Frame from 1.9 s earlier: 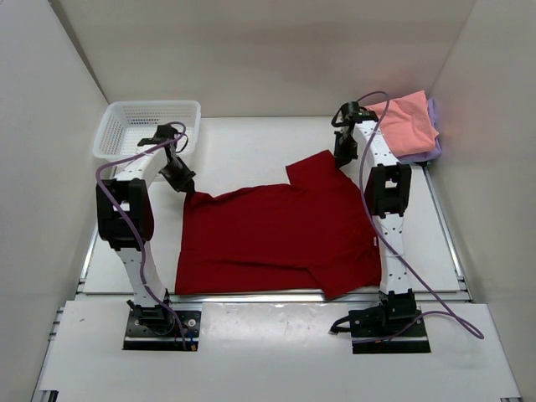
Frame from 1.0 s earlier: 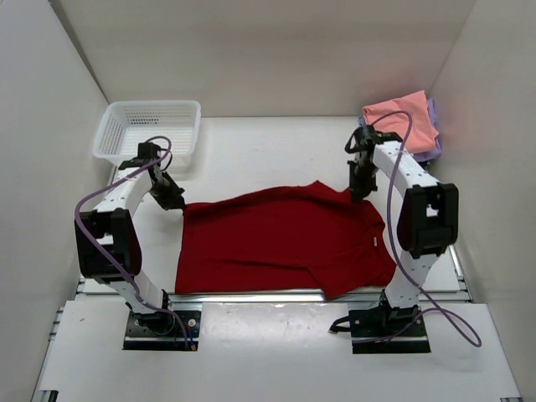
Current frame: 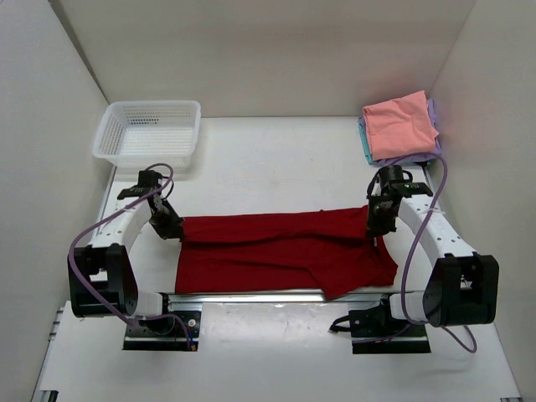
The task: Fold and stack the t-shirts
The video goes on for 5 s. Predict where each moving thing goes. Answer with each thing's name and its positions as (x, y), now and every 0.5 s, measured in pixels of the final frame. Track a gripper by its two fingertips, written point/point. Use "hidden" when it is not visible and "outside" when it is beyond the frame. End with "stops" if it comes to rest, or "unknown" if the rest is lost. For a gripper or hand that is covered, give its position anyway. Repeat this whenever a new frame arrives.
dark red t-shirt: (285, 253) (285, 254) (285, 255) (285, 255) (283, 252) (268, 227) (264, 218) (264, 218) (264, 217) (265, 212) (267, 206)
robot's left gripper: (183, 236)/(183, 236) (182, 240)/(182, 240) (178, 245)/(184, 240) (193, 230)/(195, 229) (207, 239)/(207, 239) (222, 262)/(222, 262) (226, 241)/(235, 236) (251, 192)/(258, 187) (268, 181)/(274, 177) (263, 167)/(268, 162) (257, 154)/(262, 148)
robot's right gripper: (368, 234)/(370, 235) (370, 240)/(372, 241) (368, 254)/(382, 258) (352, 252)/(354, 252) (344, 266)/(346, 266) (308, 189)/(309, 189) (314, 160)/(316, 160) (309, 200)/(310, 200) (255, 264)/(256, 264) (277, 254)/(278, 254) (285, 244)/(287, 244)

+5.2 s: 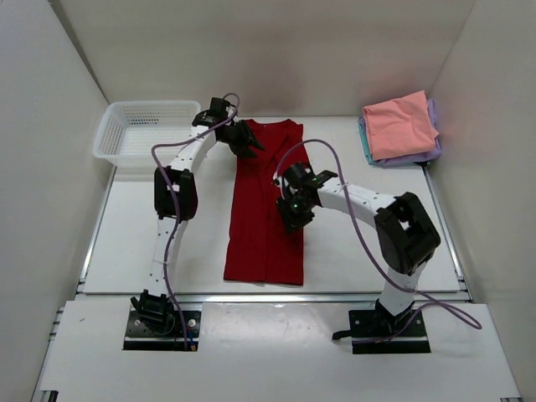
dark red t-shirt: (267, 203) (268, 203) (268, 202) (268, 203) (264, 218) (265, 215) (264, 199) stops
robot's left gripper: (258, 157)/(264, 151) (214, 263)/(226, 258) (213, 274)/(227, 268) (229, 275)/(229, 275) (221, 299)/(221, 299) (232, 268)/(232, 268) (231, 213)/(231, 213) (233, 203)/(236, 201) (227, 206)/(233, 194) (216, 233)/(227, 224) (213, 248)/(225, 241)
robot's right gripper: (288, 233)/(294, 230) (302, 263)/(323, 261) (293, 279)/(311, 281) (291, 279)/(296, 280) (300, 298)/(302, 298) (294, 272)/(296, 272) (299, 220)/(300, 220) (297, 205)/(300, 206) (303, 200)/(316, 207) (294, 244)/(313, 251) (292, 248)/(307, 254)

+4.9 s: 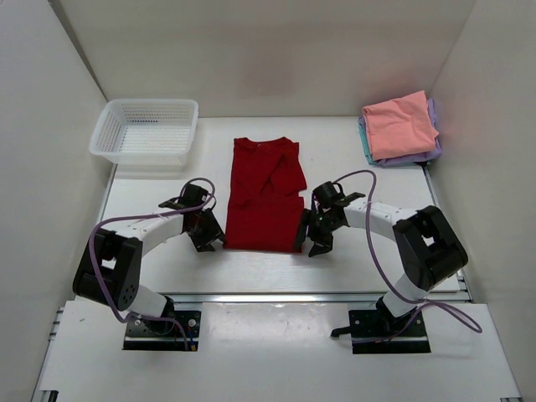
dark red t-shirt: (265, 196) (265, 196) (264, 210) (264, 231) (262, 217) (261, 206) (261, 205) (261, 205) (261, 205) (261, 205) (290, 191)
robot's left gripper: (214, 249)/(225, 241) (220, 247)/(232, 238) (227, 268)/(227, 268) (227, 275)/(227, 275) (228, 221)/(228, 221) (212, 176)/(216, 169) (233, 182)/(239, 175) (233, 194)/(241, 187) (231, 197)/(238, 191) (230, 197)/(238, 190) (212, 181)/(220, 173)
robot's right gripper: (293, 248)/(309, 254) (286, 247)/(298, 252) (300, 268)/(302, 269) (314, 273)/(316, 273) (298, 208)/(300, 209) (274, 155)/(292, 159) (284, 162)/(304, 162) (307, 191)/(329, 193) (279, 186)/(298, 186) (269, 193)/(285, 190) (290, 187)/(293, 186)

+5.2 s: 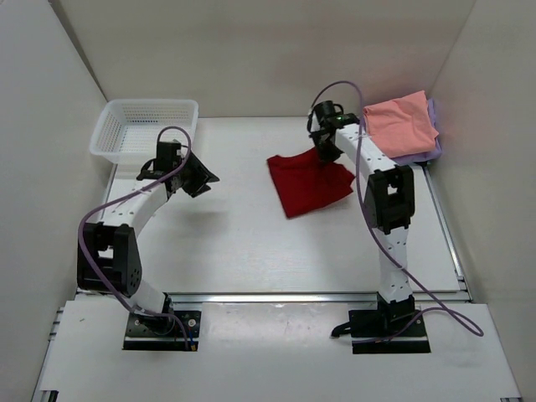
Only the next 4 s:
dark red t-shirt: (310, 182) (362, 153) (394, 133) (402, 122) (404, 123) (407, 124) (408, 123) (411, 120) (411, 120)
robot's left gripper: (210, 187)/(218, 179) (206, 206)/(214, 199) (204, 219)/(213, 212) (208, 222)/(217, 215) (210, 221)/(219, 214) (213, 220)/(224, 211) (201, 207)/(221, 193) (202, 209)/(222, 196) (203, 205)/(224, 194)
robot's right gripper: (324, 164)/(327, 163) (364, 127)/(367, 126) (422, 109)/(426, 108) (423, 98)/(427, 97) (432, 107)/(435, 108) (431, 103)/(454, 115) (391, 98)/(423, 106) (351, 149)/(387, 152) (357, 178)/(393, 182)

